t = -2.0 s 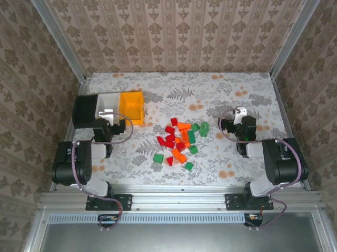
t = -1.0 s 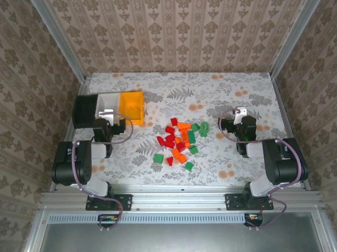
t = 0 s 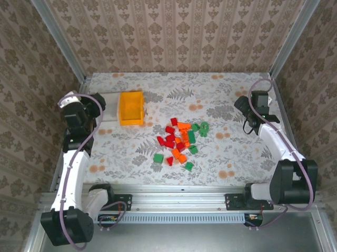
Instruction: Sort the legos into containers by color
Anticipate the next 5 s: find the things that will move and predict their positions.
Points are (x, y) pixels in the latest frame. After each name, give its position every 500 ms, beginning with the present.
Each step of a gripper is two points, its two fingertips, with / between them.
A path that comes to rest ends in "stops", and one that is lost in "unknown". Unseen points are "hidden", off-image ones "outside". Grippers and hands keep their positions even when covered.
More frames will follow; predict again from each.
black, white and yellow joined bins: (108, 109) (108, 109) (109, 109) (118, 107) (140, 105) (159, 105) (164, 106) stops
robot's left gripper: (82, 106)/(97, 96) (123, 92)/(135, 90) (137, 104)/(144, 104) (148, 104)/(149, 104) (172, 102)/(172, 102) (193, 100)/(196, 99) (190, 100)/(200, 95) (144, 105)/(157, 101) (136, 129)/(149, 124) (142, 133)/(154, 126) (141, 134)/(153, 128)
robot's right gripper: (241, 102)/(253, 112) (223, 107)/(235, 114) (217, 112)/(230, 118) (206, 119)/(218, 122) (206, 120)/(219, 123) (208, 121)/(221, 124) (204, 123)/(219, 125) (199, 126)/(212, 128) (203, 128)/(210, 128) (197, 109)/(204, 109) (185, 103)/(195, 101)

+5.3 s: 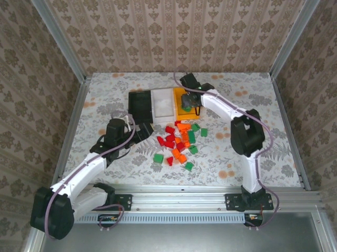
green square lego: (204, 133) hidden hidden hidden hidden hidden hidden (187, 104) (187, 104) (187, 104) hidden
robot's left gripper: (140, 135)/(152, 128) (156, 146)/(169, 144) (155, 145)/(168, 142) (150, 143)/(163, 140) (128, 142)/(140, 132) (129, 148)/(140, 138) (133, 143)/(144, 134) (138, 149)/(149, 141) (137, 149)/(149, 140) (137, 148)/(149, 140) (127, 146)/(138, 136)
robot's right gripper: (187, 103)/(198, 101) (201, 131)/(212, 131) (199, 134)/(209, 134) (203, 132)/(208, 132) (189, 107)/(194, 107) (183, 103)/(192, 103) (181, 115)/(189, 114) (176, 145)/(186, 140) (178, 148)/(184, 145) (180, 145)/(185, 143) (167, 118)/(172, 115)

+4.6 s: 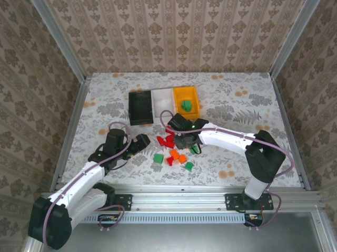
red rectangular lego: hidden hidden (163, 109) (166, 103) (167, 101) (167, 101) hidden hidden (167, 101) stops
red sloped lego: (161, 141) (161, 141) (161, 141) (161, 141) hidden hidden hidden (162, 109) stops
robot's left gripper: (136, 149)/(148, 140) (126, 146)/(137, 136) (127, 149)/(138, 138) (128, 148)/(138, 138) (130, 150)/(140, 140) (129, 150)/(140, 140) (140, 150)/(150, 141) (142, 151)/(153, 142) (141, 150)/(153, 141) (142, 154)/(153, 145) (137, 150)/(148, 141)
robot's right gripper: (180, 143)/(185, 141) (163, 110)/(168, 108) (159, 105)/(167, 101) (161, 123)/(170, 118) (158, 144)/(165, 139) (158, 140)/(162, 138) (161, 107)/(166, 106) (161, 103)/(167, 101) (166, 114)/(174, 111) (167, 141)/(176, 136) (163, 146)/(171, 142)

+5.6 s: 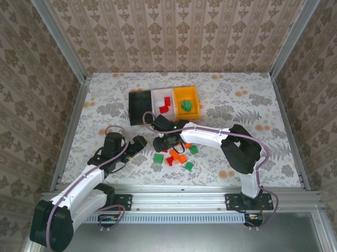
red lego brick: (164, 149) hidden hidden hidden hidden (162, 148) (162, 148) (163, 140) (164, 125) (165, 113) (165, 113)
robot's left gripper: (134, 151)/(145, 142) (133, 153)/(145, 143) (134, 154)/(145, 144) (133, 153)/(145, 144) (133, 153)/(144, 144) (132, 153)/(143, 143) (132, 154)/(143, 144) (130, 152)/(140, 142) (132, 147)/(143, 137) (142, 149)/(154, 142) (155, 144)/(168, 142)
robot's right gripper: (158, 147)/(166, 144) (161, 147)/(168, 143) (161, 148)/(169, 143) (159, 149)/(167, 144) (161, 148)/(166, 144) (159, 142)/(164, 139) (156, 145)/(163, 140) (160, 147)/(164, 145) (156, 106)/(160, 104) (160, 107)/(168, 104) (172, 108)/(180, 106)

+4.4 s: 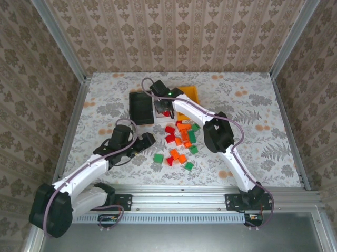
robot's left gripper: (141, 148)/(153, 140) (150, 145)/(163, 142) (169, 144)/(180, 144) (167, 150)/(179, 150) (171, 142)/(180, 142) (173, 138)/(181, 137) (174, 140)/(178, 139) (175, 142)/(177, 142) (175, 142)/(175, 142) (174, 140)/(174, 140) (155, 115)/(155, 115)
robot's right gripper: (161, 107)/(168, 105) (167, 103)/(174, 100) (194, 130)/(202, 128) (200, 126)/(208, 125) stops

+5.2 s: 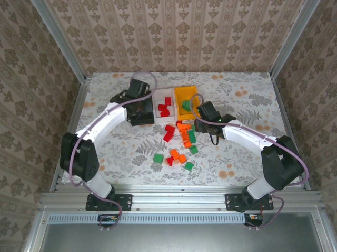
green square lego: (193, 150) (193, 150) hidden hidden hidden hidden hidden (187, 98) stops
robot's left gripper: (147, 108)/(147, 108) (143, 109)/(147, 108) (138, 105)/(150, 102) (138, 132)/(149, 129) (137, 135)/(148, 130) (151, 143)/(162, 140) (155, 140)/(167, 139) (163, 137)/(172, 140) (166, 135)/(171, 137) (165, 127)/(170, 129) (164, 104)/(168, 105)
robot's right gripper: (199, 125)/(207, 124) (195, 126)/(205, 125) (190, 142)/(202, 140) (190, 154)/(199, 150) (194, 148)/(198, 146) (188, 100)/(194, 99) (185, 100)/(194, 98) (196, 115)/(208, 114) (198, 119)/(209, 119) (199, 118)/(209, 117) (202, 117)/(212, 117)

